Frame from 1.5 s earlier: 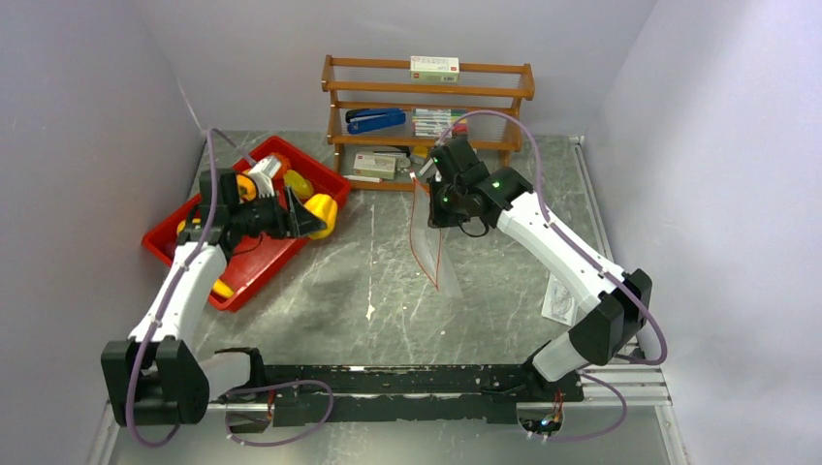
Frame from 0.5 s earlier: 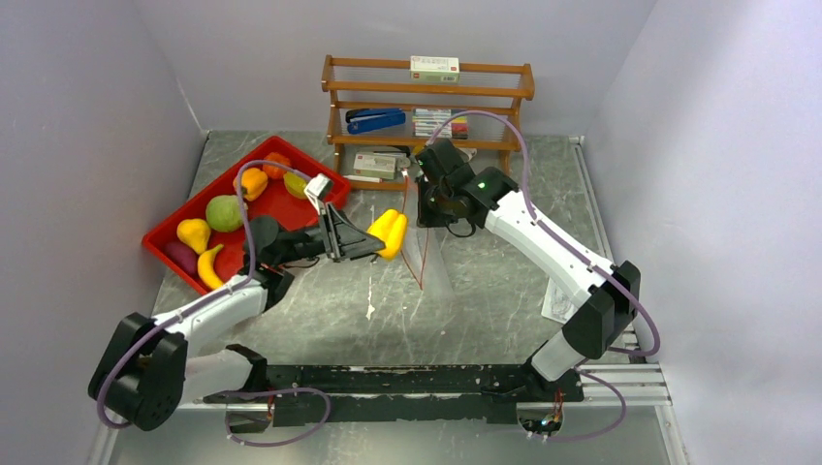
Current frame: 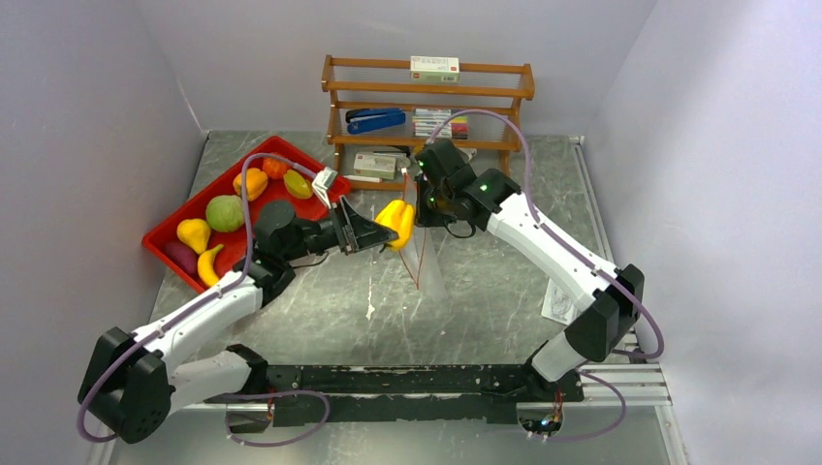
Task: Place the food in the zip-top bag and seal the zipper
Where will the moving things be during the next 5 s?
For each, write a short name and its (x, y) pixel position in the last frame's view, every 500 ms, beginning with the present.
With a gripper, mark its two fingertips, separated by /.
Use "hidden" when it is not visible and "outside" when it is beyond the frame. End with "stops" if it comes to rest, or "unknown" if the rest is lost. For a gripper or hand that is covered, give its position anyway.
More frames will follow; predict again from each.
clear zip-top bag with red zipper: (421, 238) (416, 239) (412, 240) (407, 239) (401, 237) (399, 232) (398, 225) (406, 225) (416, 228) stops
yellow bell pepper: (396, 224) (395, 231) (393, 239) (395, 245) (398, 249) (397, 250) (393, 250) (411, 253) (421, 258) stops
robot's left gripper: (391, 236)/(397, 234) (385, 243)/(399, 241) (380, 247)/(400, 246) (377, 244)/(401, 243) (352, 233)/(380, 235) (365, 234)/(367, 235) (362, 215)/(365, 215) (377, 223)/(380, 223) (370, 228)/(392, 232) (350, 210)/(387, 216) (289, 196)/(328, 190)
robot's right gripper: (417, 221)/(417, 221) (413, 218)/(413, 218) (401, 220)/(402, 220) (401, 225)/(402, 225) (403, 220)/(404, 220) (406, 220)/(406, 220) (437, 204)/(437, 204) (432, 203)/(432, 203) (428, 210)/(429, 210) stops

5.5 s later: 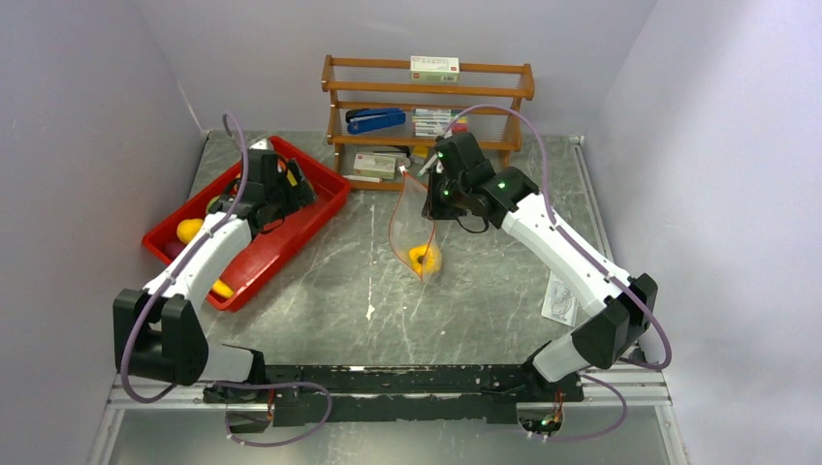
yellow bell pepper: (424, 261) (416, 259) (416, 262) (412, 263) (412, 263) (412, 265) (411, 267) (407, 266) (414, 254) (419, 254) (421, 255)
yellow star fruit: (298, 184) (299, 186) (299, 186) (299, 186) (296, 186) (296, 183) (300, 173) (334, 193) (383, 208) (396, 217) (401, 235)
robot's left gripper: (285, 209)/(313, 195) (279, 191)/(300, 177) (283, 195)/(305, 181) (289, 193)/(306, 182) (291, 193)/(303, 185) (286, 184)/(298, 177) (294, 182)/(307, 176) (335, 203)/(343, 199) (382, 217)/(386, 217) (398, 228)/(404, 227) (388, 227)/(400, 226)

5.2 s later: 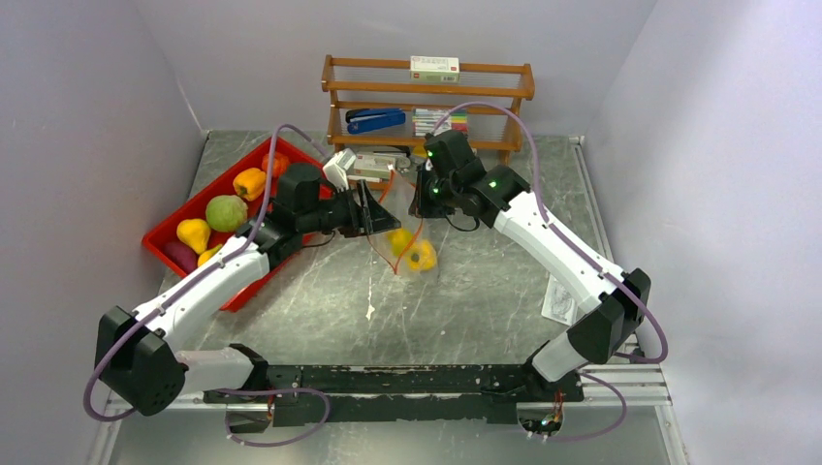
yellow star fruit: (402, 243) (414, 257) stops
green cabbage: (226, 213) (226, 213) (226, 213) (226, 213) (226, 213) (226, 213) (228, 213) (231, 211) (234, 211) (242, 210) (258, 208)
robot's left gripper: (386, 226)/(400, 224) (379, 218)/(394, 219) (338, 190)/(369, 192) (260, 196)/(300, 182) (210, 230)/(237, 202) (205, 251)/(219, 220) (204, 225)/(231, 200) (212, 223)/(238, 198) (220, 222)/(246, 199) (230, 222)/(251, 204) (244, 215)/(266, 199)

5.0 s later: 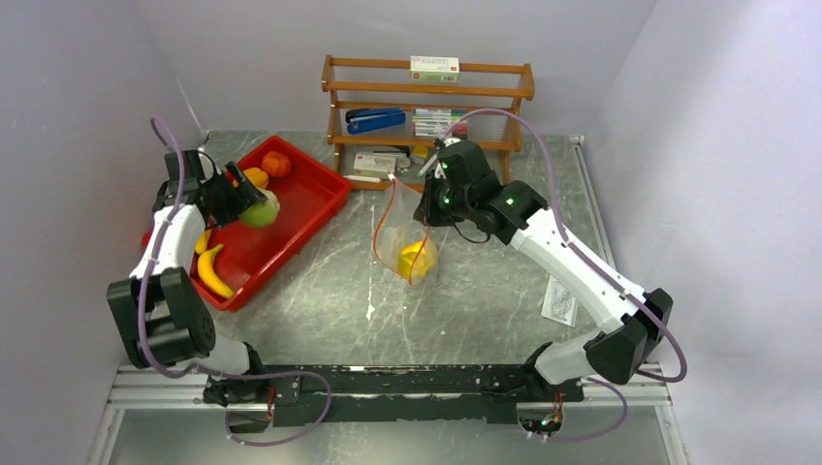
green cabbage: (258, 208) (290, 193) (347, 204) (371, 215) (395, 226) (393, 228) (385, 230) (384, 227) (384, 233) (383, 246) (386, 249)
robot's left gripper: (244, 215)/(265, 199) (274, 197)/(295, 187) (335, 203)/(349, 202) (379, 226)/(389, 227) (382, 223)/(397, 225) (378, 223)/(396, 226) (371, 231)/(392, 233) (367, 224)/(397, 226) (361, 206)/(393, 208) (347, 201)/(381, 206) (336, 245)/(369, 251)

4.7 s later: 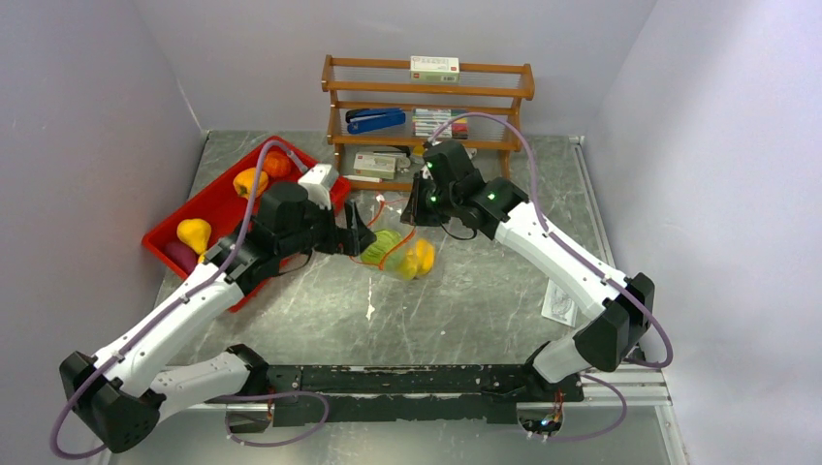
clear zip-top bag with red zipper: (396, 243) (401, 239) (406, 235) (409, 234) (419, 233) (422, 235) (417, 237) stops
yellow bell pepper: (420, 257) (428, 248) (432, 245) (422, 263) (433, 274) (431, 275) (407, 280) (407, 284) (411, 283) stops
yellow star fruit: (406, 263) (412, 258) (416, 254) (417, 254) (428, 254) (425, 255) (411, 256) stops
green cabbage: (383, 250) (389, 247) (396, 243) (407, 237) (434, 233) (444, 239) (434, 246) (423, 243) stops
robot's left gripper: (342, 230)/(375, 236) (341, 250)/(368, 252) (361, 255)/(372, 256) (382, 198)/(383, 198) (384, 205)/(386, 205) (359, 212)/(381, 216) (295, 191)/(334, 189) (238, 185)/(272, 175) (226, 192)/(262, 187) (246, 177)/(278, 194) (239, 163)/(266, 186)
robot's right gripper: (403, 218)/(404, 218) (405, 211)/(405, 211) (405, 213)/(405, 213) (420, 212)/(421, 212) (421, 208)/(421, 208) (427, 214)/(428, 214) stops

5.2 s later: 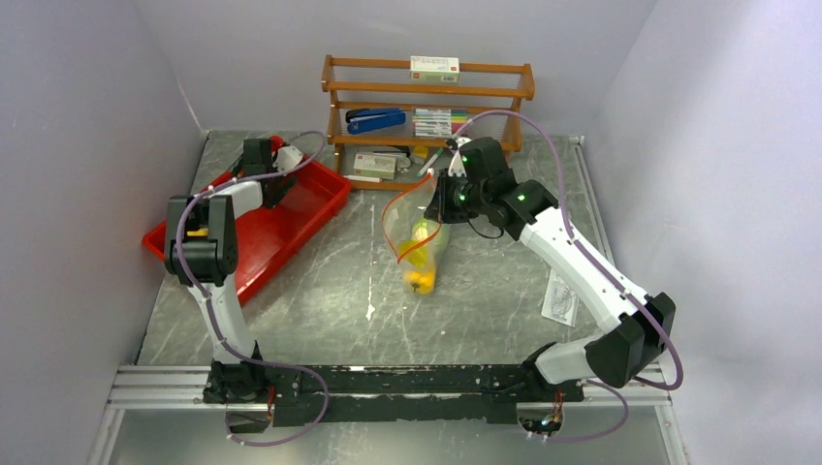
clear zip-top bag with red zipper: (416, 234) (417, 235) (417, 236) (416, 238) (413, 240) (407, 242) (403, 243) stops
green cabbage: (429, 238) (430, 239) (430, 240) (429, 243) (425, 244) (418, 245) (412, 245) stops
orange bell pepper: hidden hidden hidden hidden (297, 173) (329, 190) (365, 212) (388, 232) (395, 256) (398, 267) (398, 267)
robot's left gripper: (241, 170)/(268, 194) (242, 173)/(262, 192) (239, 178)/(260, 194) (250, 164)/(276, 175) (283, 169)/(307, 178) (316, 188)/(330, 201) (363, 211)/(369, 215) (377, 222)/(386, 225) (377, 222)/(389, 226) (370, 215)/(386, 222) (324, 168)/(359, 176)
robot's right gripper: (426, 214)/(427, 214) (428, 215)/(429, 215) (430, 217)/(430, 217) (428, 218)/(428, 218) (423, 218)/(424, 218) (410, 223)/(411, 223) stops

